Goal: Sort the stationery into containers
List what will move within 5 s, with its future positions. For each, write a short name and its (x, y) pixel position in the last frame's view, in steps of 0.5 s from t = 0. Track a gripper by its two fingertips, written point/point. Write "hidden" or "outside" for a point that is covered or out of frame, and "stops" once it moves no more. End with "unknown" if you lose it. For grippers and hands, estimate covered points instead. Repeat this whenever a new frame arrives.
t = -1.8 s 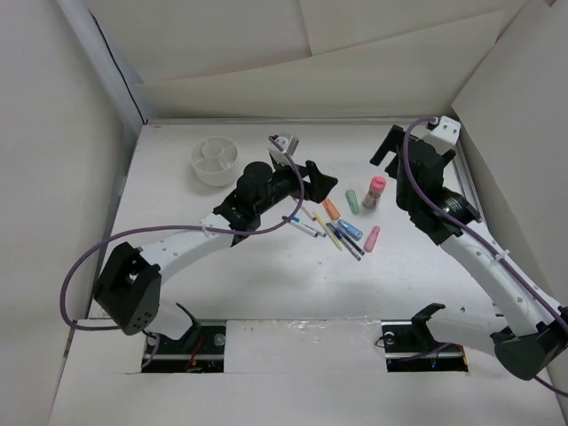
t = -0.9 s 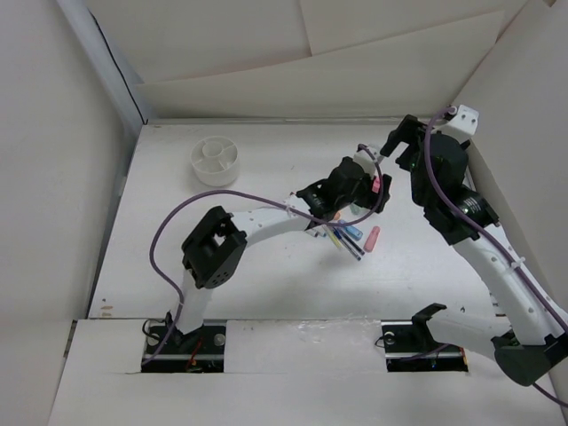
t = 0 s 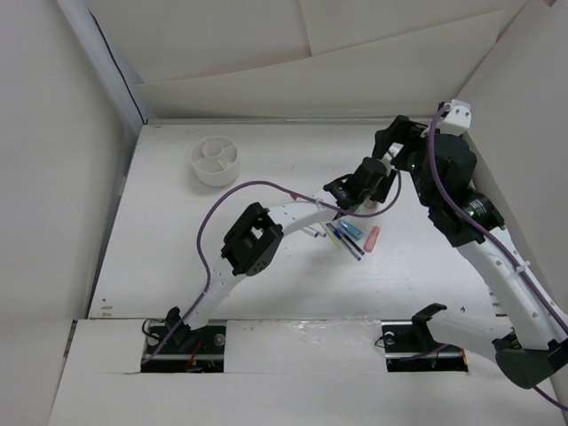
pink-capped bottle: (375, 192) (375, 190) (286, 137) (232, 128) hidden hidden hidden hidden (212, 148) stops
robot's left gripper: (375, 182)/(387, 188) (372, 173)/(384, 179) (279, 106)/(293, 105) (204, 118)/(217, 112) (198, 125)/(211, 118) (200, 136)/(213, 131) (196, 139)/(217, 129) (226, 127)/(235, 123) (257, 191)/(264, 189) (265, 188)/(272, 186) (266, 189)/(272, 188)
robot's right gripper: (380, 131)/(413, 139) (393, 132)/(426, 141) (389, 151)/(390, 151) (335, 185)/(343, 185) (329, 183)/(344, 183) (330, 183)/(345, 182) (328, 184)/(346, 183) (330, 190)/(330, 190) (312, 207)/(317, 206) (311, 216)/(315, 215) (309, 214)/(313, 213)

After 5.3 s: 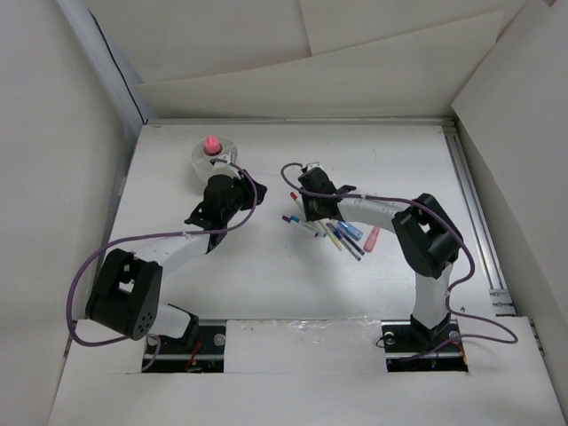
red-capped white marker: (303, 206) hidden (300, 189) (288, 190) (276, 200) (276, 201) (274, 205) (241, 147) (211, 143) (195, 149) hidden
robot's left gripper: (259, 189)/(266, 187) (259, 190)/(267, 188) (261, 194)/(272, 192) (267, 197)/(283, 194) (266, 191)/(277, 187) (273, 190)/(277, 189) (270, 188)/(273, 186) (230, 129)/(234, 127) (158, 127)/(162, 124) (169, 131)/(172, 128) (180, 131)/(185, 126)
robot's right gripper: (309, 215)/(313, 214) (309, 214)/(310, 214) (305, 201)/(306, 201) (294, 207)/(295, 206) (284, 212)/(286, 212) (284, 216)/(285, 216) (280, 213)/(293, 207) (293, 206)/(308, 199) (296, 207)/(311, 200) stops

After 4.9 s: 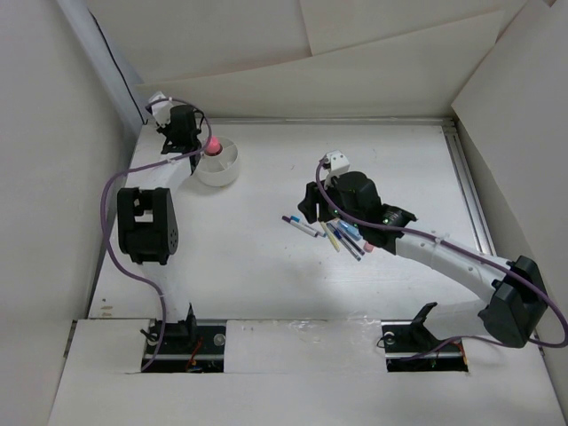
purple-capped white marker: (300, 226) (300, 226) (300, 226) (300, 226) (300, 226) (300, 226) (298, 227) (296, 227) (290, 224) (284, 223) (280, 221)
robot's left gripper: (179, 131)/(183, 127) (179, 136)/(190, 128) (232, 156)/(239, 152) (250, 195)/(255, 192) (251, 200)/(257, 198) (251, 201)/(257, 199) (246, 204)/(254, 201) (248, 209)/(258, 205) (252, 213)/(267, 208) (267, 216)/(282, 210) (280, 210)/(284, 208)
robot's right gripper: (299, 205)/(314, 199) (305, 203)/(310, 201) (306, 215)/(312, 213) (310, 240)/(321, 236) (307, 243)/(319, 239) (303, 237)/(318, 233) (304, 236)/(309, 235) (302, 238)/(304, 238) (296, 236)/(298, 235) (289, 233)/(290, 233) (286, 233)/(287, 232)

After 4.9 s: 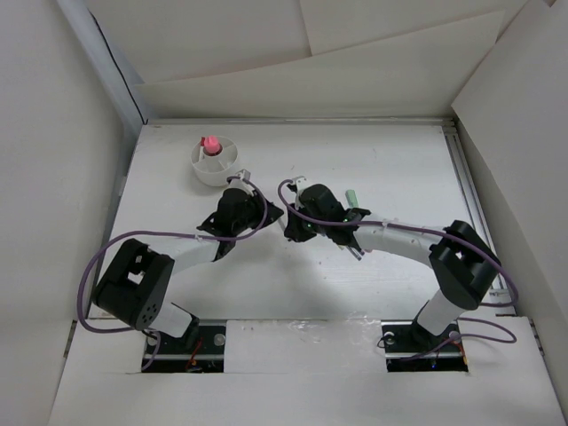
purple-capped white marker: (281, 223) (272, 212) (224, 175) (177, 142) hidden hidden hidden hidden hidden (201, 149) (201, 149)
robot's left gripper: (278, 212)/(282, 211) (270, 201)/(273, 200) (222, 135)/(226, 132) (161, 130)/(164, 126) (169, 136)/(172, 133) (179, 130)/(183, 128) (187, 130)/(193, 126) (182, 131)/(192, 125) (229, 152)/(238, 146) (245, 192)/(254, 188) (250, 202)/(259, 199)
robot's right gripper: (286, 233)/(287, 233) (281, 226)/(292, 220) (292, 221)/(305, 215) (296, 221)/(309, 215) (297, 223)/(310, 216) (297, 222)/(310, 216) (299, 220)/(314, 213) (315, 210)/(315, 210) (312, 226)/(321, 223) stops

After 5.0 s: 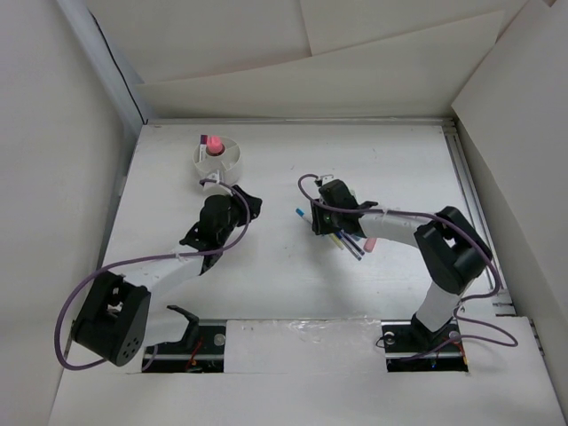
blue-capped white marker: (311, 223) (310, 222) (304, 218) (301, 217) (301, 219) (295, 216) (263, 172) (206, 145) hidden hidden hidden
robot's left gripper: (251, 203)/(260, 199) (255, 203)/(265, 200) (263, 204)/(276, 199) (283, 207)/(297, 203) (296, 209)/(301, 207) (295, 205)/(299, 204) (258, 152)/(262, 150) (189, 134)/(192, 130) (176, 133)/(179, 129) (178, 132)/(182, 129) (180, 137)/(192, 130)
robot's right gripper: (314, 228)/(321, 227) (314, 228)/(315, 227) (308, 227)/(310, 226) (304, 225)/(306, 225) (303, 224)/(304, 223) (300, 225)/(309, 222) (304, 217)/(314, 213) (306, 220)/(316, 216) stops

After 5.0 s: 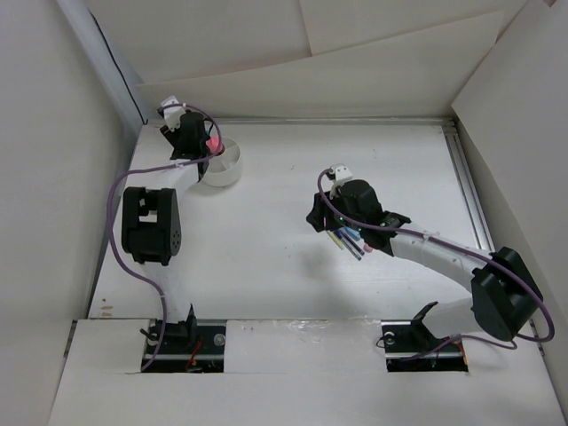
yellow pen: (327, 231) (327, 231) (327, 231) (327, 230) (323, 227) (304, 217) (287, 215) (276, 217) (268, 204) (254, 186) (233, 173)
robot's left gripper: (180, 137)/(192, 130) (192, 122)/(197, 118) (266, 189)/(271, 188) (269, 194)/(274, 194) (270, 196)/(276, 196) (266, 199)/(277, 198) (267, 202)/(281, 201) (271, 200)/(275, 199) (266, 186)/(270, 185) (243, 163)/(246, 162) (215, 157)/(219, 155)
robot's right gripper: (307, 218)/(319, 213) (323, 212)/(323, 212) (335, 236)/(340, 236) (333, 245)/(342, 244) (331, 242)/(331, 242) (313, 237)/(313, 237) (289, 226)/(289, 226) (284, 229)/(284, 229) (283, 218)/(293, 213) (297, 224)/(307, 218) (300, 219)/(311, 214)

